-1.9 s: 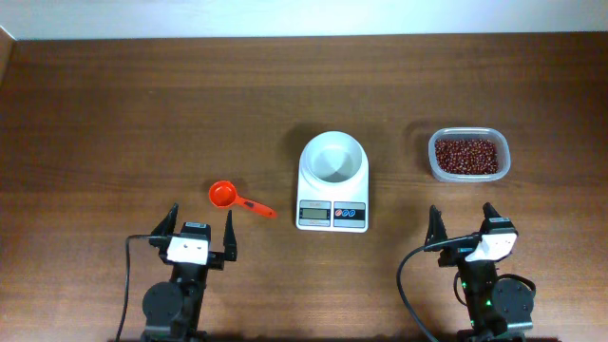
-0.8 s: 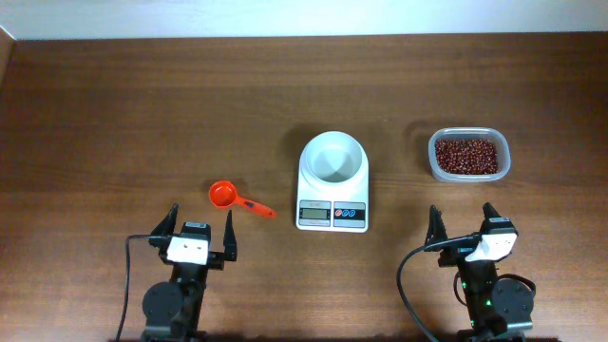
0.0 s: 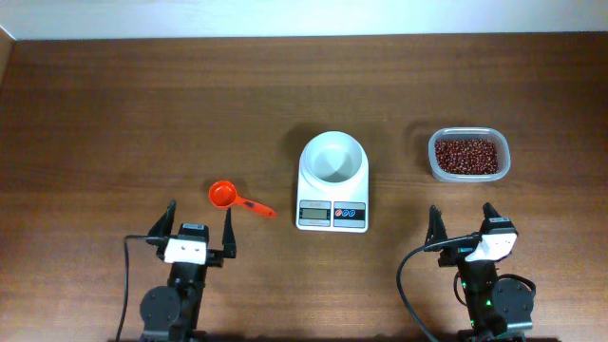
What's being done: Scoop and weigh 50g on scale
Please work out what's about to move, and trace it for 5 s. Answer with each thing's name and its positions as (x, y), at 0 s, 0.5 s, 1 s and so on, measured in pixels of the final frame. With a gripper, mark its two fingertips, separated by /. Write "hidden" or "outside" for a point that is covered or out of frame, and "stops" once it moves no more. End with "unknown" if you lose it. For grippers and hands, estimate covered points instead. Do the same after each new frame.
orange measuring scoop: (237, 199) (237, 199) (237, 199) (237, 199) (237, 199) (237, 199) (238, 199) (238, 200) (261, 201) (258, 209) (255, 209)
robot's left gripper: (175, 202)/(228, 208) (130, 178)/(197, 181) (181, 156)/(239, 181) (193, 205)/(223, 174) (206, 217)/(223, 197) (212, 215)/(223, 201) (215, 213)/(222, 203) (219, 206)/(219, 206) (239, 210)/(239, 210) (239, 218)/(239, 218) (231, 218)/(231, 218)
robot's right gripper: (435, 207)/(484, 205) (435, 207)/(484, 205) (435, 208)/(484, 205) (435, 208)/(484, 205) (435, 208)/(484, 205) (435, 208)/(484, 205) (435, 208)/(484, 205) (435, 207)/(484, 205) (435, 207)/(484, 205) (436, 207)/(485, 205) (397, 231)/(415, 228)

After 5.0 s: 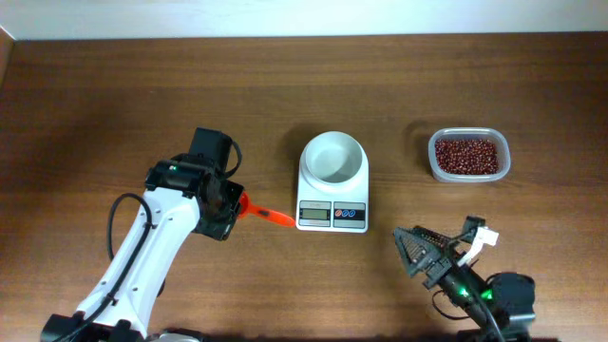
orange measuring scoop: (255, 209) (275, 216) (291, 222) (294, 223) (295, 224) (295, 224) (297, 229) (392, 206) (421, 192) stops
robot's left gripper: (231, 218)/(231, 218) (254, 223)/(254, 223) (272, 230)/(272, 230) (272, 231)/(272, 231) (272, 233)/(272, 233) (272, 233)/(272, 233) (255, 241)/(268, 215) (263, 211)/(263, 211) (334, 210)/(334, 210) (341, 212)/(341, 212) (340, 211)/(340, 211)
robot's right gripper: (397, 231)/(415, 228) (308, 226)/(320, 229) (299, 218)/(306, 221) (296, 224)/(300, 226) (296, 224)/(301, 226) (298, 226)/(300, 226) (303, 231)/(303, 231) (402, 216)/(402, 216) (427, 203)/(427, 203) stops

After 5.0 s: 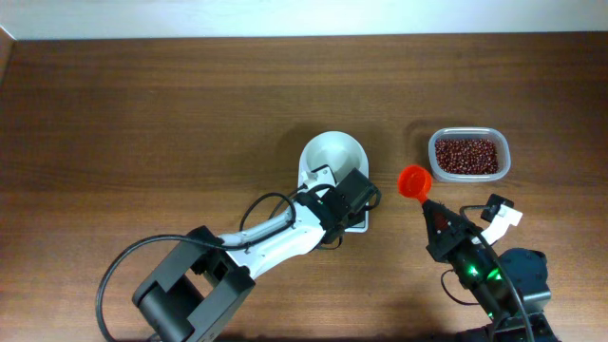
robot's left gripper: (340, 211)/(340, 211) (342, 210)/(342, 210) (331, 209)/(331, 209) (340, 210)/(340, 210) (341, 212)/(341, 212) (332, 213)/(334, 213) (330, 210)/(330, 210) (338, 209)/(338, 209) (339, 213)/(339, 213) (339, 212)/(339, 212) (273, 202)/(317, 224)

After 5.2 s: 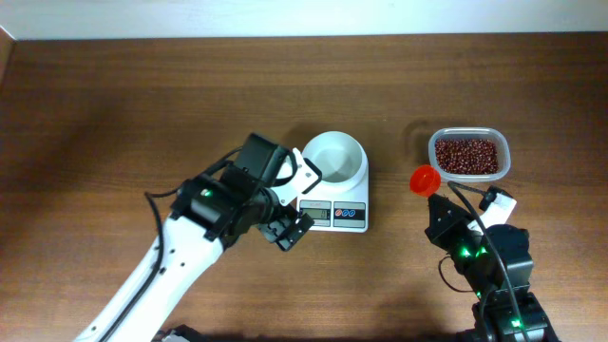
orange measuring scoop: (429, 190) (429, 191) (415, 198) (403, 203) (418, 196) (445, 182) (473, 165) (493, 155) (487, 159) stops
robot's left gripper: (271, 191)/(306, 226) (256, 183)/(288, 224) (248, 170)/(278, 214) (246, 176)/(273, 222) (239, 185)/(263, 229) stops
robot's right gripper: (434, 197)/(434, 197) (434, 199)/(434, 199) (411, 210)/(411, 210) (410, 210)/(410, 210) (410, 210)/(410, 210) (415, 205)/(415, 205) (474, 166)/(474, 166) (493, 148)/(494, 148) (488, 157)/(488, 157) (481, 162)/(482, 162) (501, 161)/(501, 162)

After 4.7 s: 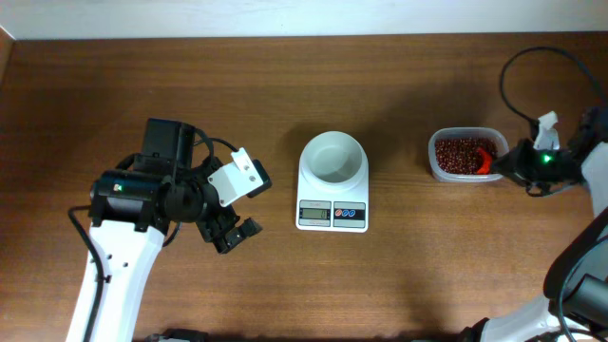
orange measuring scoop: (487, 161) (489, 155) (488, 152) (465, 140) (409, 146) (371, 148) (368, 143) (361, 145) (354, 147) stops
robot's right gripper: (493, 166)/(493, 166) (499, 158)/(499, 158) (494, 155)/(494, 155) (487, 144)/(487, 144) (404, 150)/(404, 151) (387, 151)/(387, 152) (386, 144)/(386, 144) (365, 145)/(366, 145) (363, 146)/(363, 146) (361, 150)/(361, 150) (363, 145)/(363, 145)

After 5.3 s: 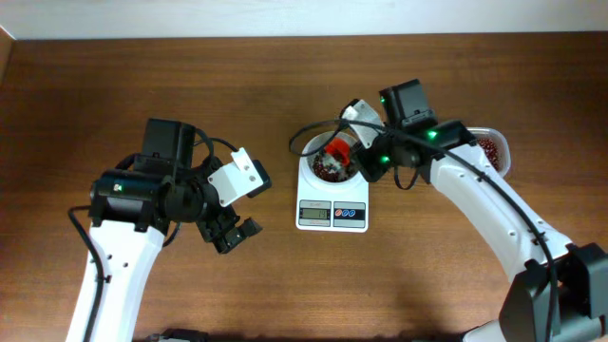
orange measuring scoop: (345, 152) (352, 142) (426, 137) (479, 140) (469, 154) (475, 160) (488, 155) (446, 143) (381, 143) (361, 140) (359, 140)
robot's right gripper: (351, 155)/(351, 155) (356, 146)/(356, 145) (367, 138)/(367, 138) (473, 161)/(474, 161) (469, 161)/(469, 161) (481, 161)/(481, 161) (499, 158)/(499, 158) (469, 142)/(469, 142) (386, 153)/(386, 153) (369, 146)/(369, 146) (372, 142)/(372, 142)

